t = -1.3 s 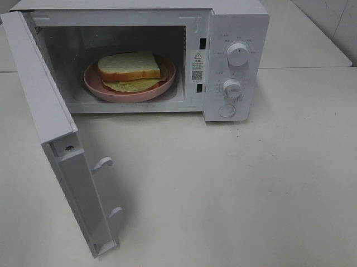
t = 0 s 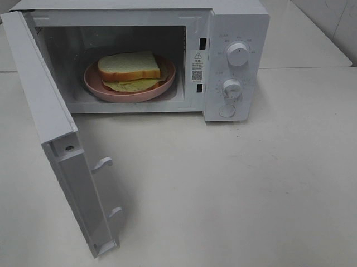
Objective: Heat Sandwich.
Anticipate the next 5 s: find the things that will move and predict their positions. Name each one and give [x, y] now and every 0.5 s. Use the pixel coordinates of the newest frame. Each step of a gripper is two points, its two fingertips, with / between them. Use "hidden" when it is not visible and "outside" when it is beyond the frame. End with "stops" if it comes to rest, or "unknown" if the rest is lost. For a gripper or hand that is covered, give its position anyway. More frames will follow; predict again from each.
white microwave door: [53, 126] [53, 126] [53, 126] [53, 126] [53, 126] [53, 126] [53, 126] [66, 117] [86, 103] [107, 89] [113, 78]
left gripper: outside outside outside outside outside outside [17, 93]/[21, 132] [34, 89]/[45, 120] [61, 81]/[84, 99] [88, 73]/[123, 78] [115, 60]/[150, 62]

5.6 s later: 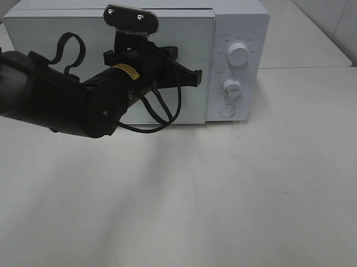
left gripper: [143, 49]/[175, 50] [141, 55]/[174, 56] [139, 60]/[172, 63] [133, 71]/[168, 75] [110, 97]/[148, 105] [40, 97]/[63, 106] outside outside outside outside outside

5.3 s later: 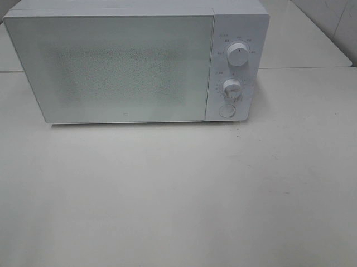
right gripper: outside outside outside outside outside outside outside [337, 58]/[356, 47] [314, 64]/[342, 57] [282, 78]/[317, 79] [254, 100]/[291, 102]

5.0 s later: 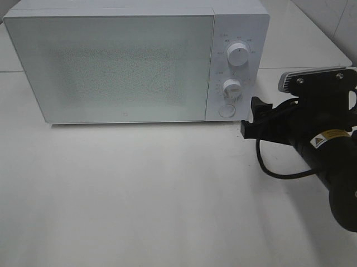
right gripper: [254, 100]/[291, 102] [248, 119]/[286, 120] [226, 106]/[261, 107] [214, 86]/[248, 88] [212, 86]/[247, 87] [222, 87]/[242, 88] [222, 86]/[242, 90] [227, 81]/[237, 96] [231, 79]/[233, 97] [234, 79]/[229, 97] [235, 79]/[228, 97]

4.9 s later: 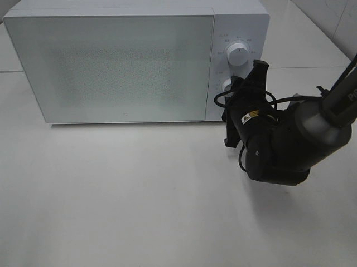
right gripper: [235, 79]/[228, 97] [235, 79]/[228, 97] [234, 77]/[225, 112] [235, 85]/[230, 119] [231, 101]/[219, 120] [254, 146]/[240, 168] [305, 174]/[286, 204] [351, 170]/[324, 202] outside outside outside

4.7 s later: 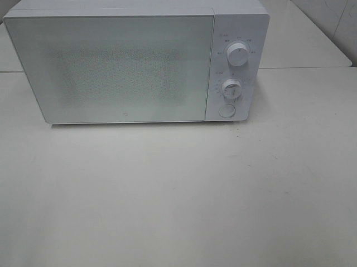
right gripper: outside outside outside outside outside outside [321, 43]/[347, 38] [288, 77]/[317, 79] [257, 101]/[278, 104] [246, 115]/[266, 119] [255, 106]/[274, 111]

